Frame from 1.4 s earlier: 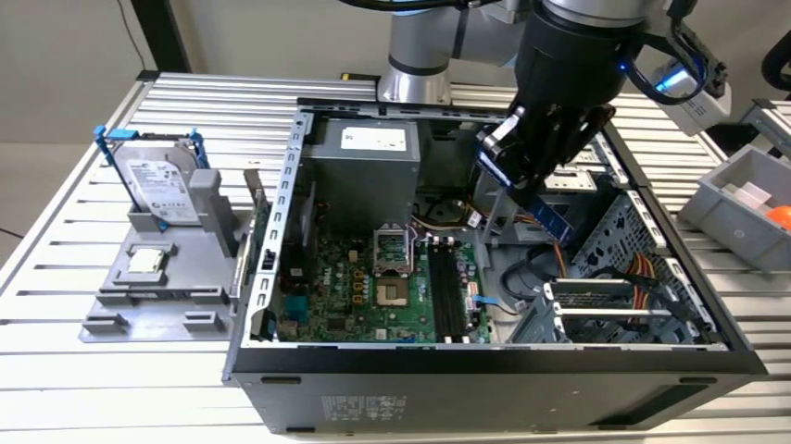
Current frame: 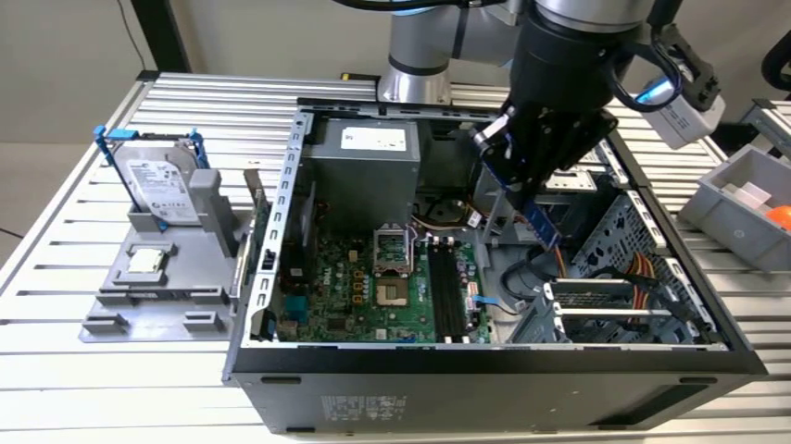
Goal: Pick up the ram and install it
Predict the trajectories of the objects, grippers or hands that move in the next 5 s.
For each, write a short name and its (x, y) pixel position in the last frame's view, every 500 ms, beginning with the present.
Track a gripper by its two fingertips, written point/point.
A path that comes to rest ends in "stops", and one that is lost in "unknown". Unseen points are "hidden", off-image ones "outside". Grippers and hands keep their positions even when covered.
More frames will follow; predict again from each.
RAM stick: (520, 195) (520, 195) (519, 196) (519, 198) (519, 199) (518, 200) (518, 202) (516, 204) (515, 206) stops
gripper: (518, 201)/(518, 201) (518, 202)/(518, 202) (517, 203)/(517, 203) (516, 203)/(516, 203) (516, 204)/(516, 204) (515, 205)/(515, 205) (515, 205)/(515, 205) (515, 205)/(515, 205) (515, 205)/(515, 205) (513, 210)/(513, 210) (510, 216)/(510, 216)

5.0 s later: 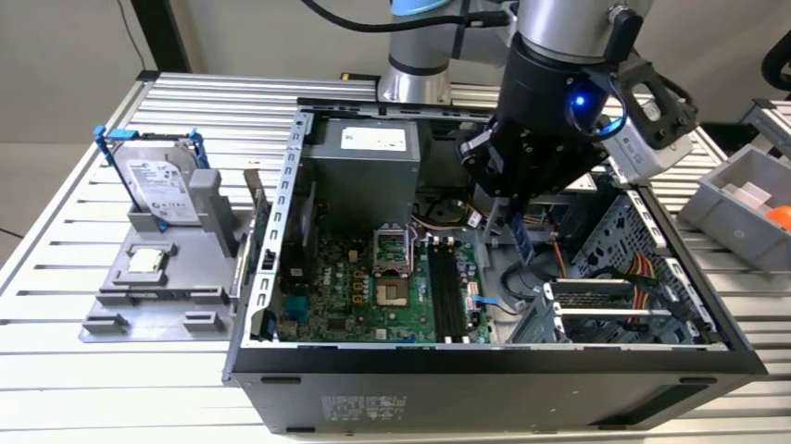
RAM stick: (512, 211) (508, 216) (505, 220) (501, 225) (497, 231) (493, 237) (489, 244) (487, 248) (485, 251) (483, 256) (480, 262)
gripper: (510, 216)/(510, 216) (507, 214)/(507, 214) (505, 220)/(505, 220) (500, 225)/(500, 225) (494, 230)/(494, 230) (491, 235)/(491, 235) (488, 240)/(488, 240) (487, 243)/(487, 243) (486, 246)/(486, 246) (484, 251)/(484, 251) (481, 255)/(481, 255)

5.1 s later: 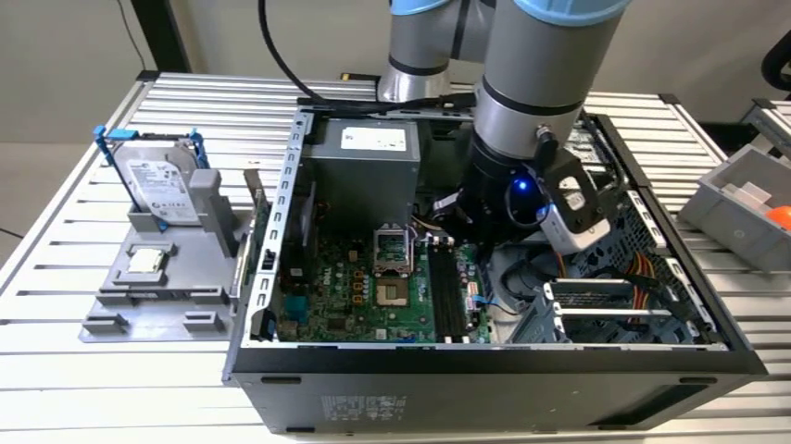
RAM stick: (480, 263) (477, 268) (474, 273) (471, 277) (468, 282) (467, 285) (466, 287) (464, 290) stops
gripper: (481, 256)/(481, 256) (475, 261)/(475, 261) (471, 265)/(471, 265) (469, 271)/(469, 271) (468, 277)/(468, 277) (466, 281)/(466, 281) (466, 281)/(466, 281) stops

